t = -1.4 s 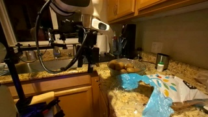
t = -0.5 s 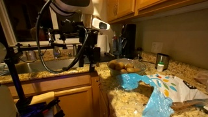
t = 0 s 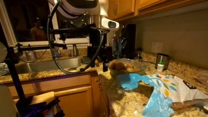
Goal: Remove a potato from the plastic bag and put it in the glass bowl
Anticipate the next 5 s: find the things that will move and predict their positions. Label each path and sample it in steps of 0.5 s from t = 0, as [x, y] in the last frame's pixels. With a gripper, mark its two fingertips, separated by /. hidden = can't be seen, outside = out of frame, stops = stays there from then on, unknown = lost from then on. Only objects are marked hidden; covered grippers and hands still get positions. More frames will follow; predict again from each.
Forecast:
blue and white plastic bag: [163, 94] [163, 94] [163, 94] [163, 94] [163, 94] [163, 94] [164, 94] [166, 92] [166, 90] [166, 89] [166, 88]
gripper: [105, 71]/[94, 67] [121, 70]/[107, 68] [124, 70]/[110, 67] [125, 71]/[111, 69] [133, 78]/[119, 74] [139, 90]/[126, 83] [149, 96]/[134, 89] [159, 95]/[143, 89] [166, 93]/[150, 87] [172, 91]/[156, 85] [165, 87]/[153, 81]

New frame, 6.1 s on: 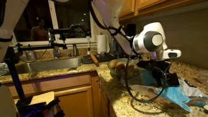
blue and white plastic bag: [169, 89] [168, 89] [165, 88] [163, 87] [153, 87] [151, 86] [150, 84] [146, 85] [144, 90] [147, 90] [148, 90]
gripper: [173, 92]/[160, 86] [170, 94]/[159, 88] [169, 93]/[162, 88] [167, 92]/[160, 88] [158, 97]/[148, 89] [154, 96]/[147, 91] [152, 91]/[147, 88] [149, 90]/[144, 87] [146, 95]/[139, 91] [155, 92]/[142, 86] [157, 89]/[143, 83]

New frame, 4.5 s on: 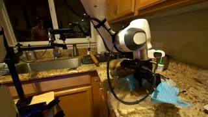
blue and white plastic bag: [147, 90] [148, 90] [149, 91] [151, 91] [157, 89] [153, 90] stops
gripper: [154, 93]/[141, 87] [157, 89]/[143, 83] [157, 90]/[143, 83] [160, 96]/[146, 89] [163, 92]/[149, 86] [158, 92]/[146, 85] [160, 95]/[148, 87] [158, 95]/[147, 87] [157, 95]/[146, 87] [156, 96]/[147, 89] [156, 96]/[149, 91]

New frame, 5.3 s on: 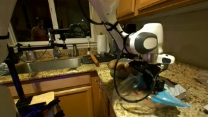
blue and white plastic bag: [152, 91] [151, 90] [150, 87] [147, 83] [148, 86] [150, 89] [150, 91] stops
brown potato: hidden hidden [149, 86] [145, 81] [141, 75] [136, 69] [131, 64] [126, 62] [123, 60] stops
gripper: [155, 96]/[149, 91] [155, 93]/[148, 88] [154, 89]/[147, 84] [149, 83]/[143, 78] [146, 76]/[139, 72] [141, 69]/[135, 66] [135, 65]/[129, 63] [130, 62]/[124, 60] [128, 61]/[122, 59] [127, 61]/[121, 59] [126, 60]/[119, 58]

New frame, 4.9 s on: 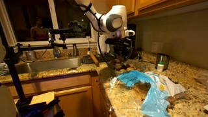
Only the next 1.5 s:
gripper: [125, 60]/[119, 58] [128, 58]/[118, 56] [130, 55]/[120, 53] [129, 53]/[119, 52]

